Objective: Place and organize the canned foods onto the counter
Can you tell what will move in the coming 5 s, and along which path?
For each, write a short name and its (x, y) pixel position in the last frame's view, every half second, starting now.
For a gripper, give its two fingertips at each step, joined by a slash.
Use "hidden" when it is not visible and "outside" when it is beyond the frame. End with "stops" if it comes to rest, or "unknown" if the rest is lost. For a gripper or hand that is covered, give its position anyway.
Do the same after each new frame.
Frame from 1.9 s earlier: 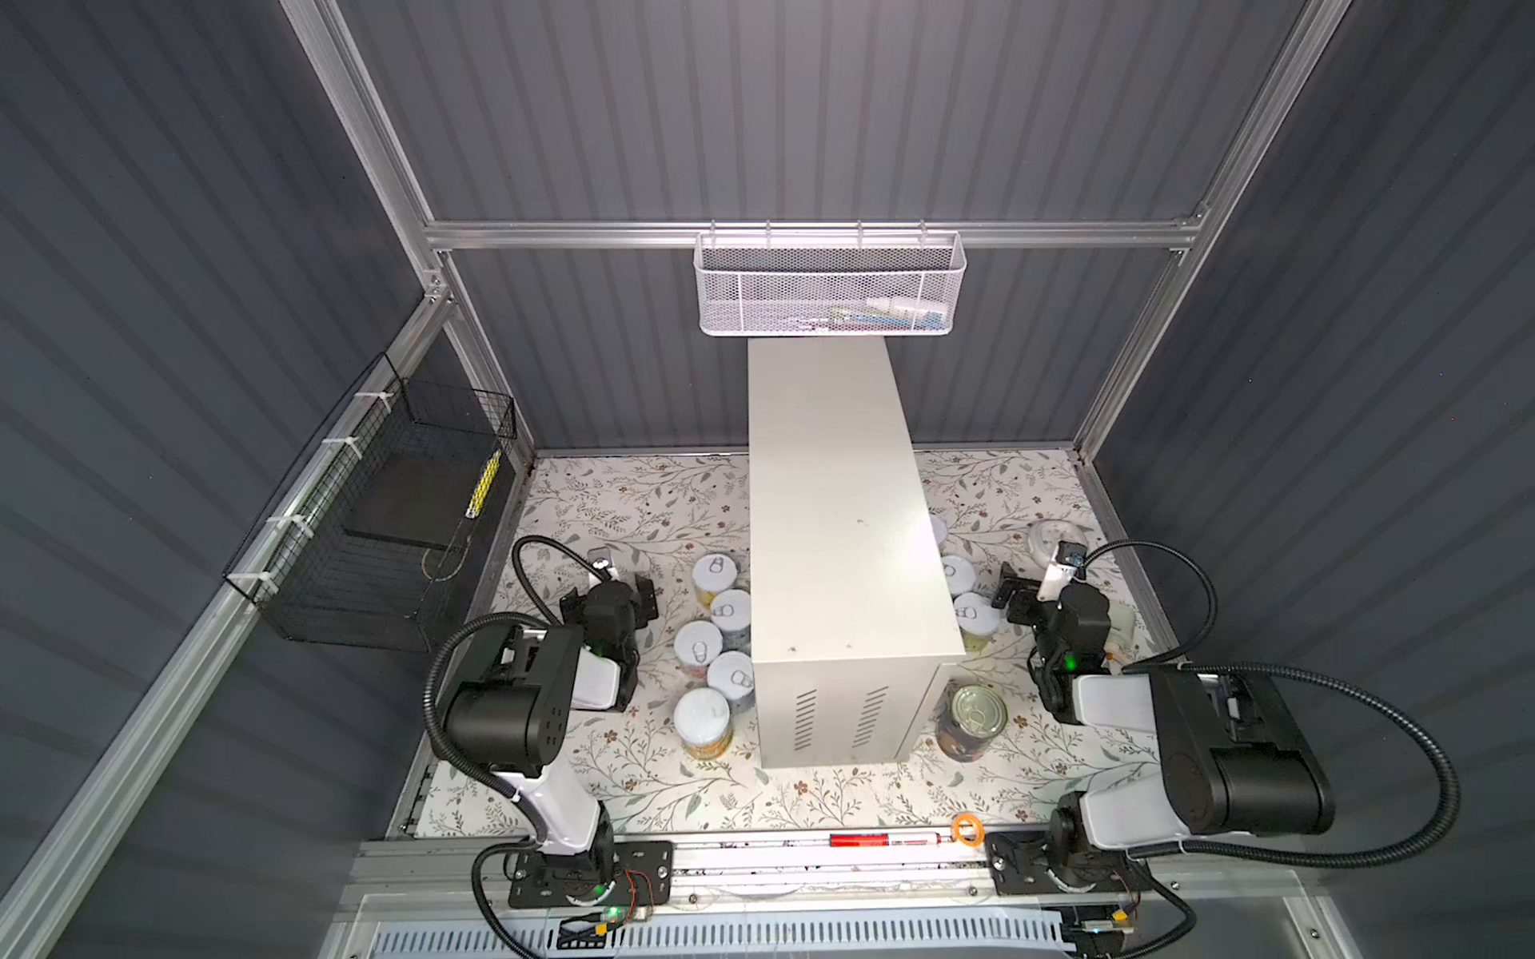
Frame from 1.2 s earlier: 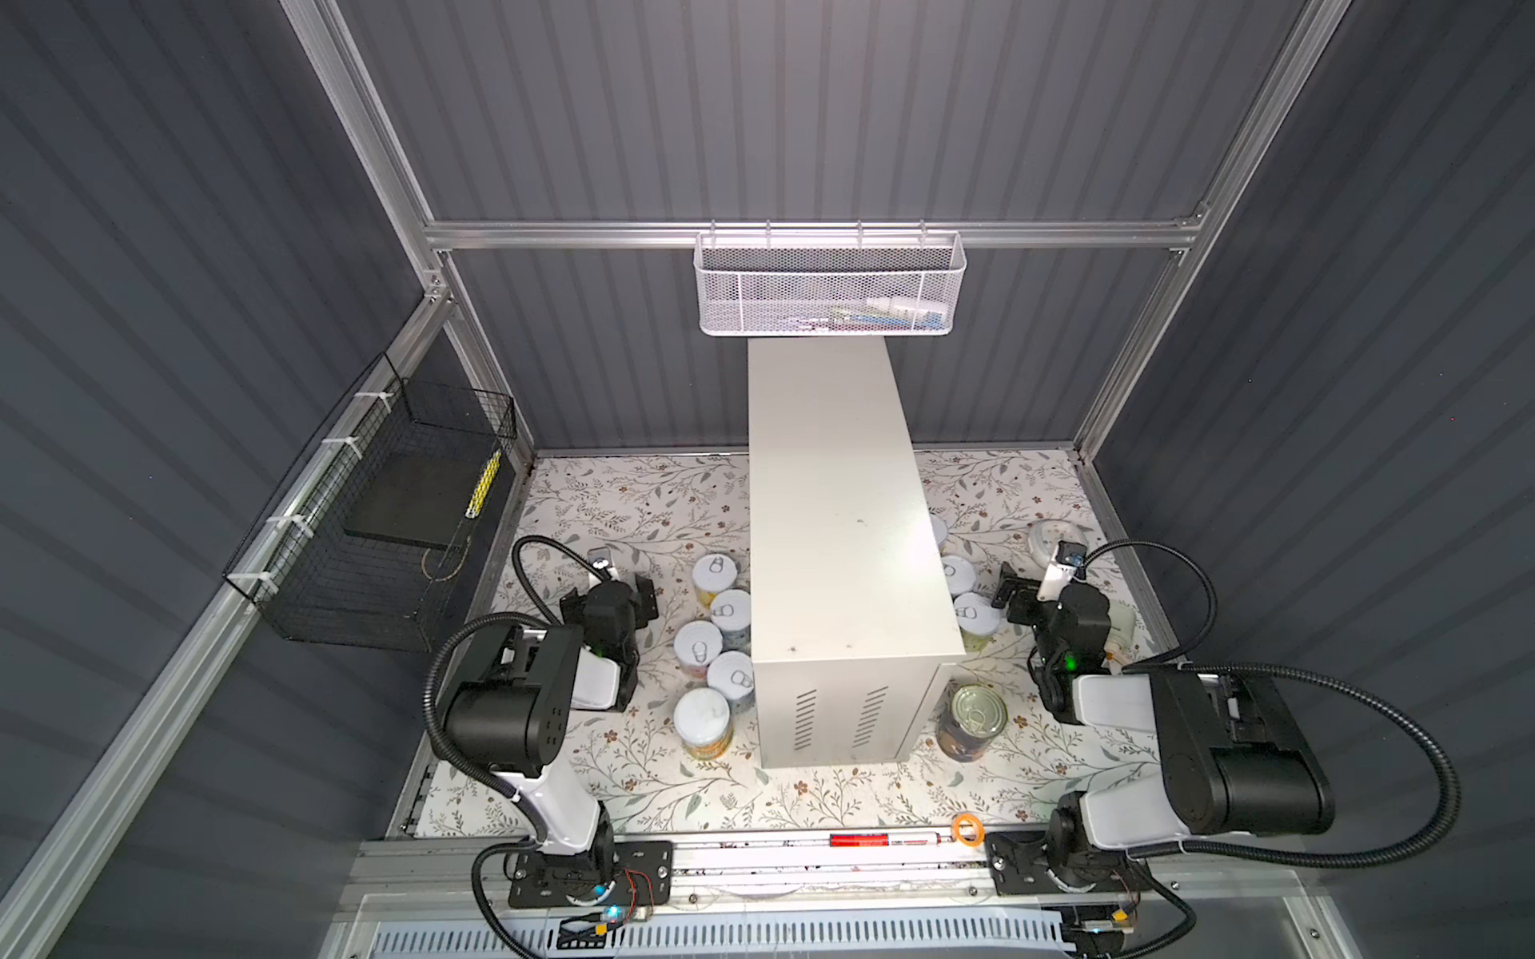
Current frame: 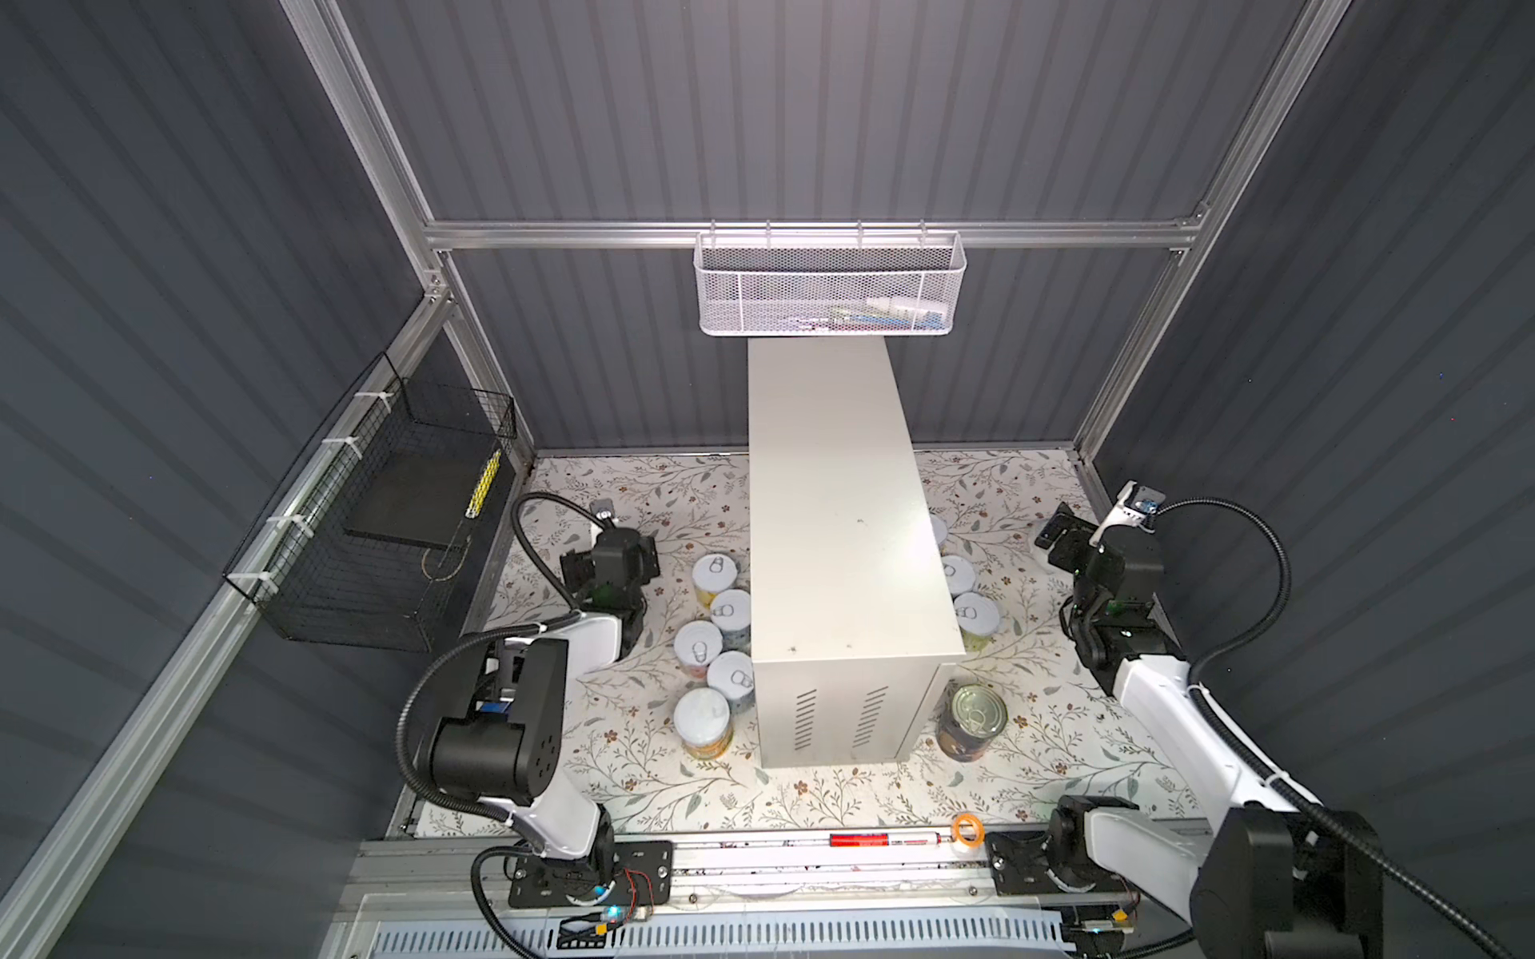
large dark blue can: (969, 722) (969, 722) (969, 722) (969, 722) (969, 722) (971, 717) (971, 710) (974, 707) (984, 709) (1019, 660) (1045, 585)
left gripper: (571, 556)/(650, 539) (607, 571)/(664, 572) (643, 585)/(679, 605) (679, 599)/(693, 638) (679, 599)/(693, 638) (684, 597)/(696, 635) (686, 597)/(698, 635) (688, 597)/(700, 635) (688, 597)/(702, 635) (688, 570)/(704, 608) (690, 540)/(706, 580)
right gripper: (1039, 542)/(1063, 506) (1010, 605)/(1031, 568) (981, 668)/(999, 631) (952, 731)/(967, 693) (943, 738)/(971, 695) (938, 729)/(983, 695) (933, 722)/(988, 693) (933, 722)/(988, 693) (947, 726)/(1000, 695) (983, 678)/(1033, 642) (1007, 606)/(1056, 565)

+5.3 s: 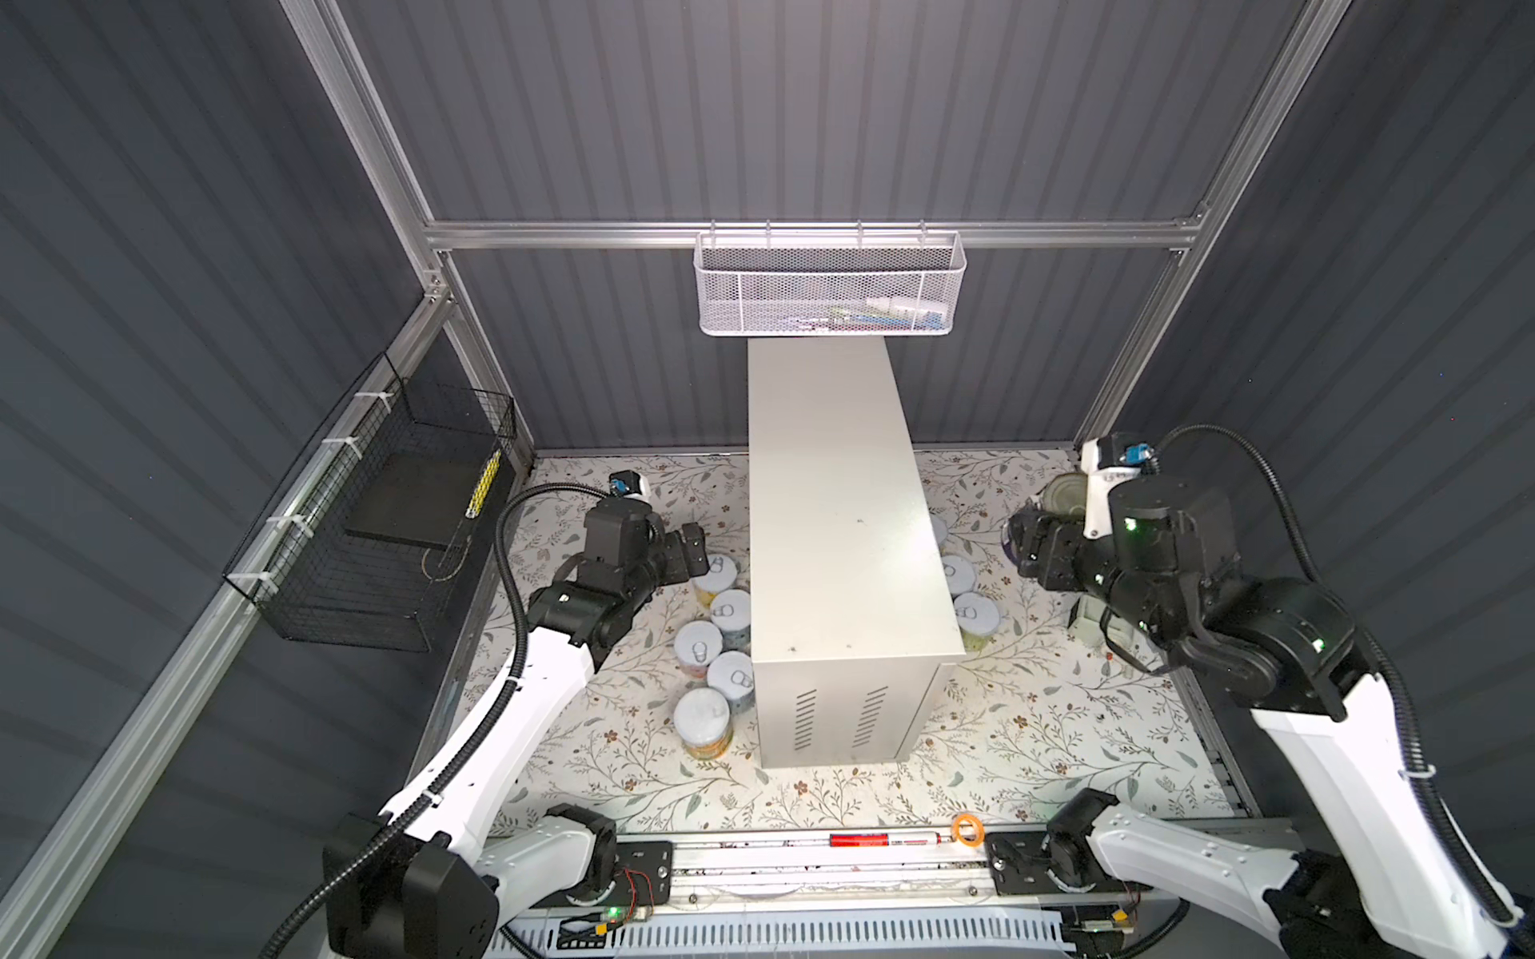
large dark blue can: (1048, 527) (991, 434) (907, 421) (880, 434) (880, 434) (880, 434) (880, 434) (880, 434) (880, 434) (876, 414) (869, 381)
right gripper: (1007, 551)/(1058, 511) (956, 462)/(1000, 421) (877, 452)/(917, 408) (854, 456)/(890, 416) (851, 444)/(873, 404) (848, 432)/(856, 393) (856, 446)/(856, 406) (870, 478)/(867, 436) (885, 511)/(878, 465) (885, 483)/(878, 437) (877, 451)/(873, 405)

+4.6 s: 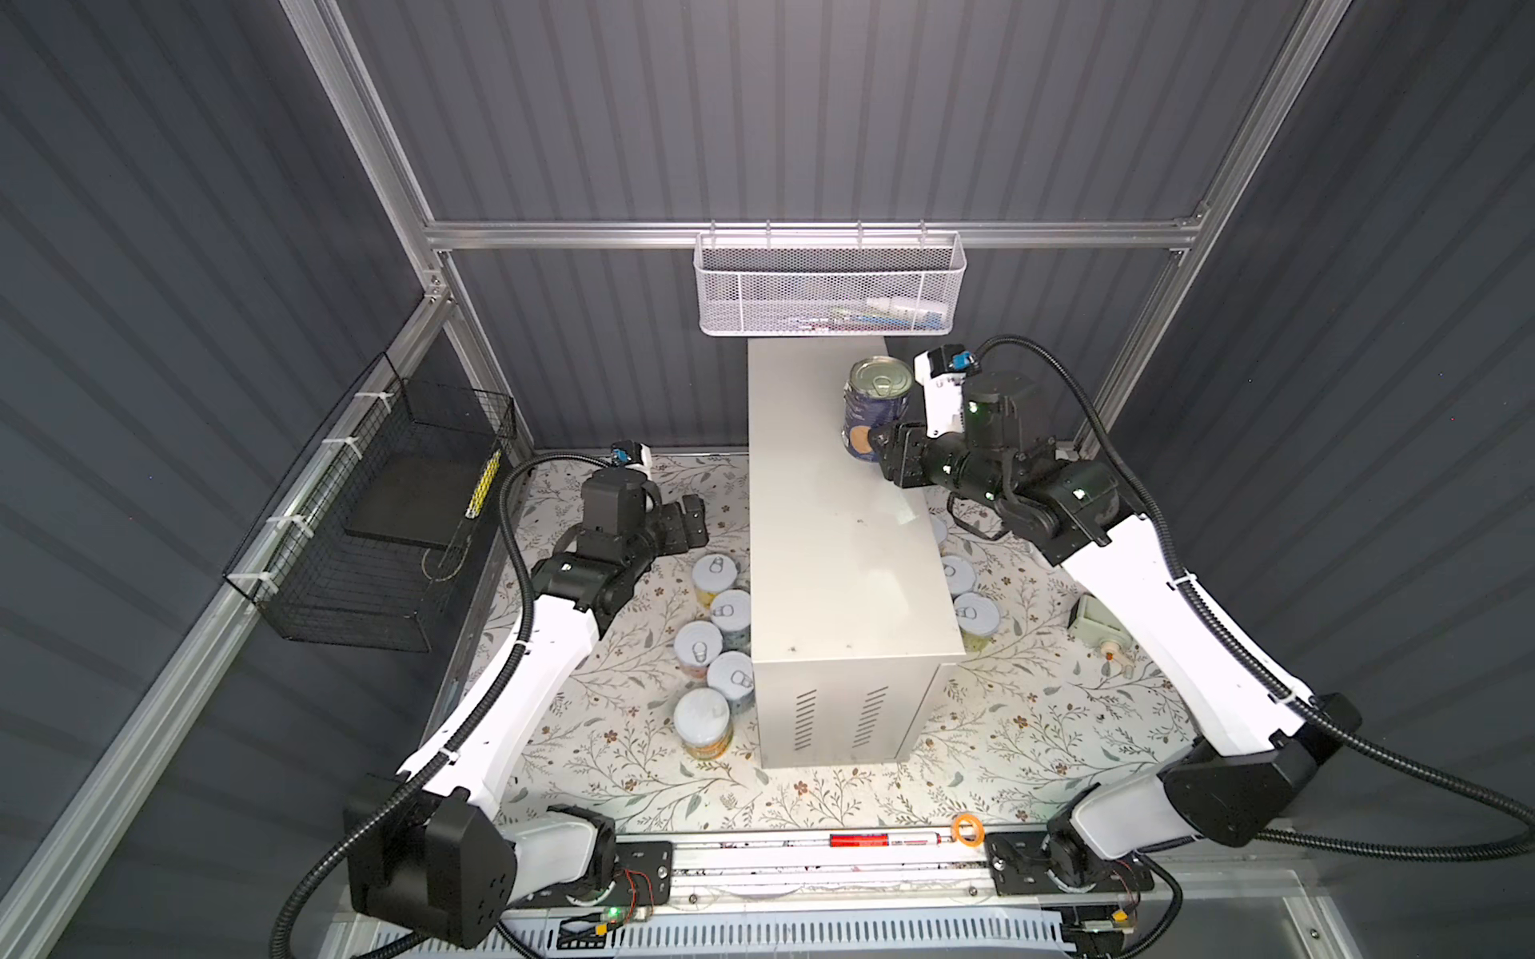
large dark blue can: (875, 410) (867, 374) (861, 345) (856, 325) stops
left gripper: (696, 499)/(707, 542) (699, 499)/(709, 543) (700, 501)/(710, 546) (699, 505)/(709, 551) (692, 515)/(704, 561) (700, 571)/(709, 616) (709, 634)/(723, 678) (715, 682)/(738, 723) (714, 691)/(743, 731) (696, 706)/(740, 740) (688, 710)/(741, 741)
right gripper: (885, 477)/(878, 432) (875, 444)/(871, 399) (869, 418)/(867, 372) (870, 402)/(871, 356) (893, 408)/(899, 363) (955, 495)/(955, 447) (990, 574)/(985, 523) (994, 616)/(990, 566) (987, 617)/(985, 569) stops

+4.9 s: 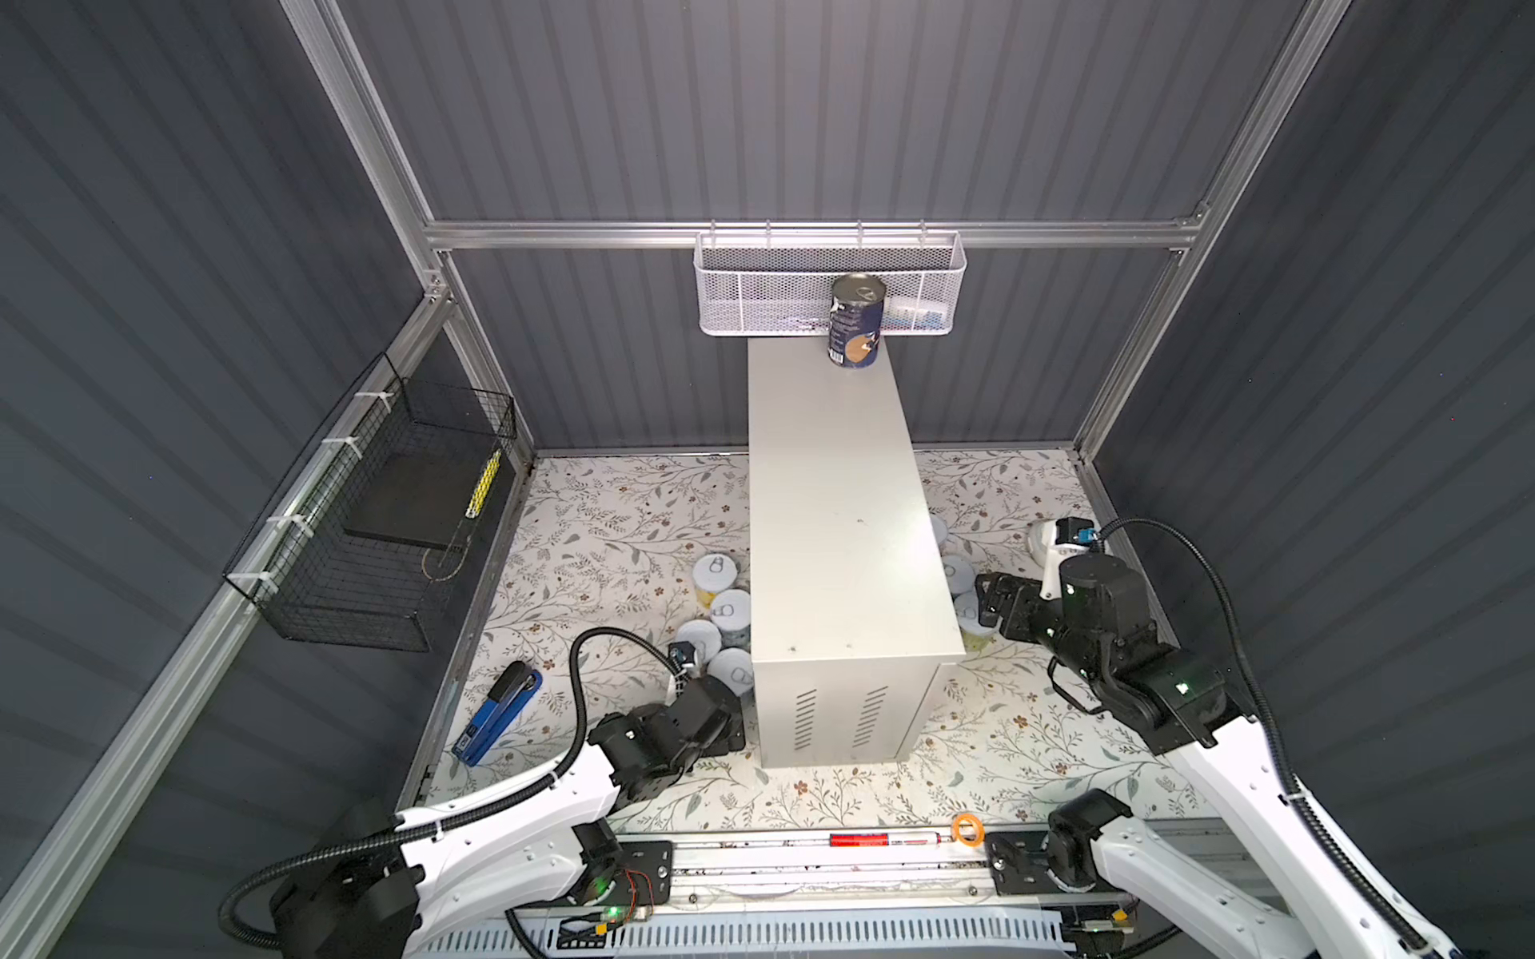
yellow can with white lid: hidden hidden hidden hidden hidden hidden (728, 399) (780, 410) stops
left gripper: (688, 712)/(741, 743) (689, 694)/(741, 725) (690, 675)/(741, 706) (678, 594)/(719, 628) (670, 479)/(704, 519) (690, 405)/(720, 447) (733, 383)/(758, 428) (785, 395)/(806, 443) (797, 388)/(815, 436) (809, 377)/(822, 429) (790, 370)/(791, 430)
right gripper: (981, 623)/(976, 575) (979, 621)/(975, 573) (977, 619)/(974, 571) (992, 619)/(990, 571) (1007, 603)/(1003, 553) (1010, 584)/(1005, 532) (1010, 569)/(1003, 515) (1010, 555)/(998, 500) (1007, 545)/(995, 488) stops

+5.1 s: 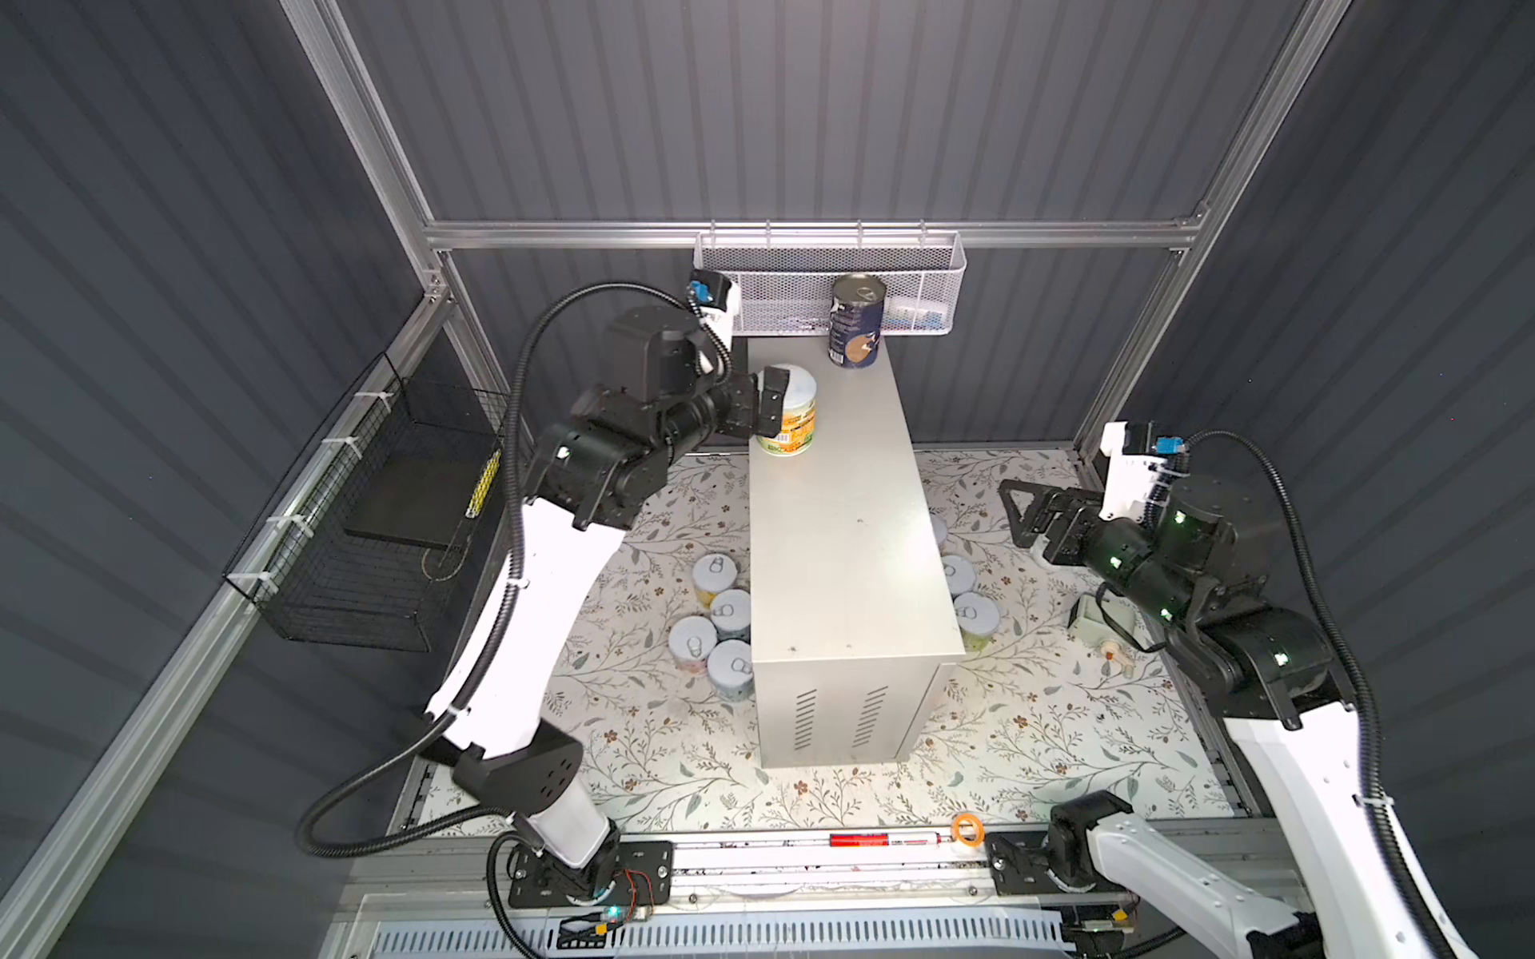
yellow can with white lid: (784, 410) (784, 410) (784, 410) (793, 390) (801, 369) (803, 351) (794, 335) stops
left gripper: (782, 369)/(779, 432) (764, 445)/(757, 499) (772, 446)/(760, 501) (785, 423)/(779, 475) (798, 400)/(797, 449) (805, 378)/(808, 426) (798, 361)/(804, 408) (791, 349)/(798, 396) (794, 347)/(801, 395) (770, 381)/(774, 427) (697, 469)/(707, 512)
right gripper: (1017, 542)/(1003, 482) (1009, 550)/(993, 492) (1003, 547)/(986, 489) (1000, 541)/(984, 485) (997, 536)/(982, 482) (996, 530)/(982, 478) (996, 526)/(981, 474) (992, 522)/(978, 472) (991, 522)/(976, 472) (990, 543)/(974, 498) (981, 596)/(966, 558)

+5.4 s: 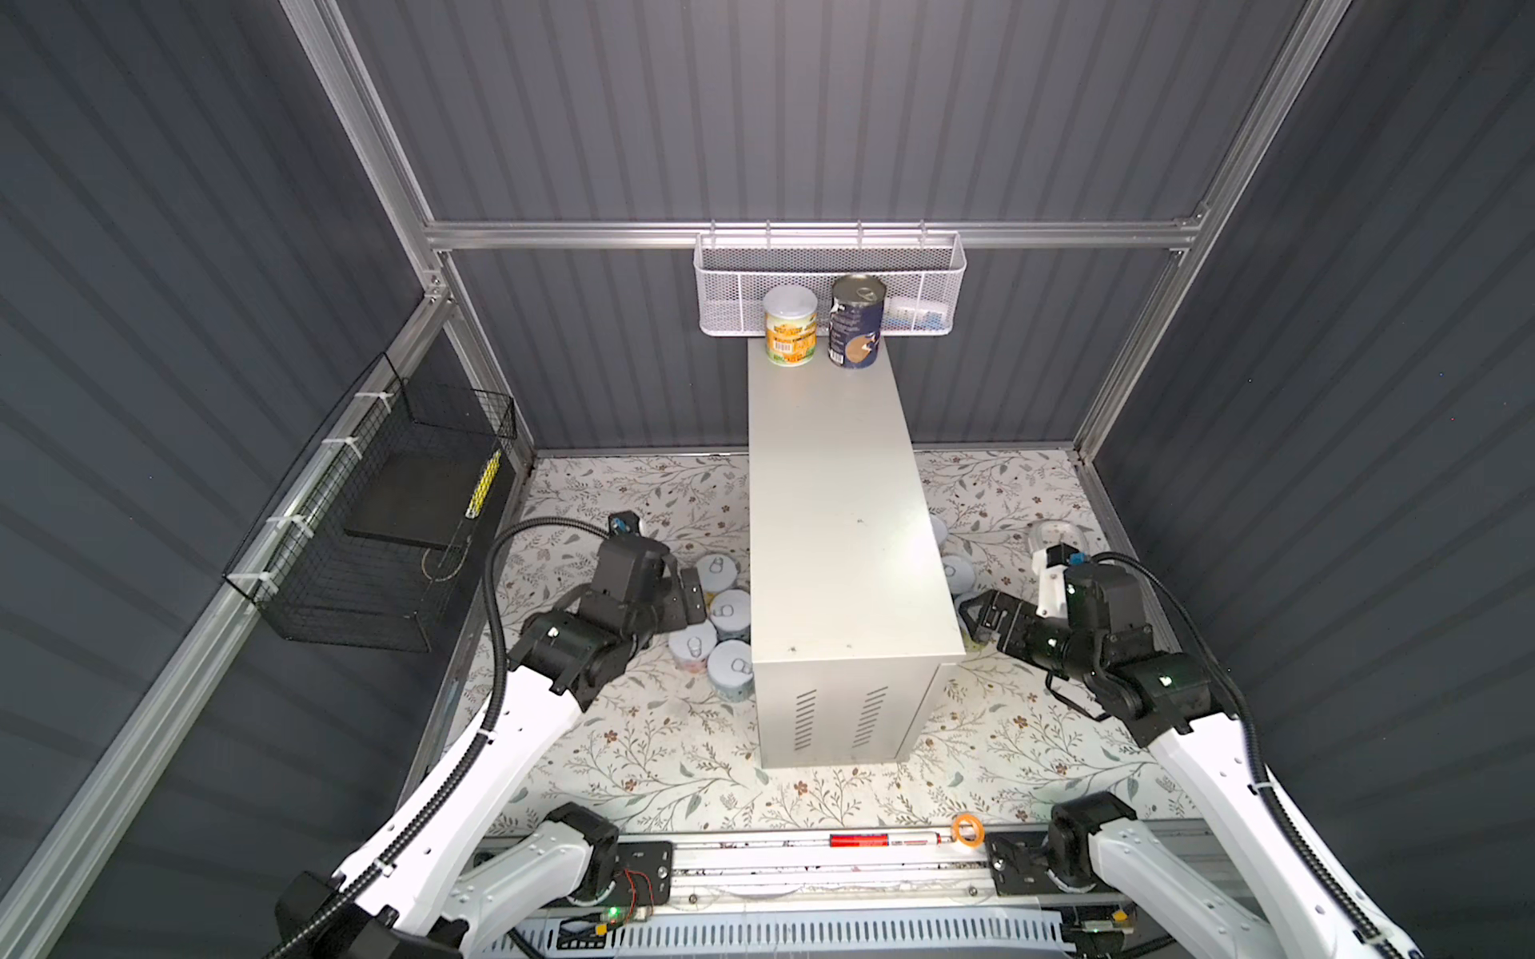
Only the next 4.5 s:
left gripper: (693, 573)/(705, 616) (716, 617)/(729, 660) (712, 644)/(730, 684) (705, 655)/(723, 694) (698, 661)/(715, 700) (696, 665)/(720, 704) (716, 659)/(755, 698) (713, 664)/(755, 700) stops

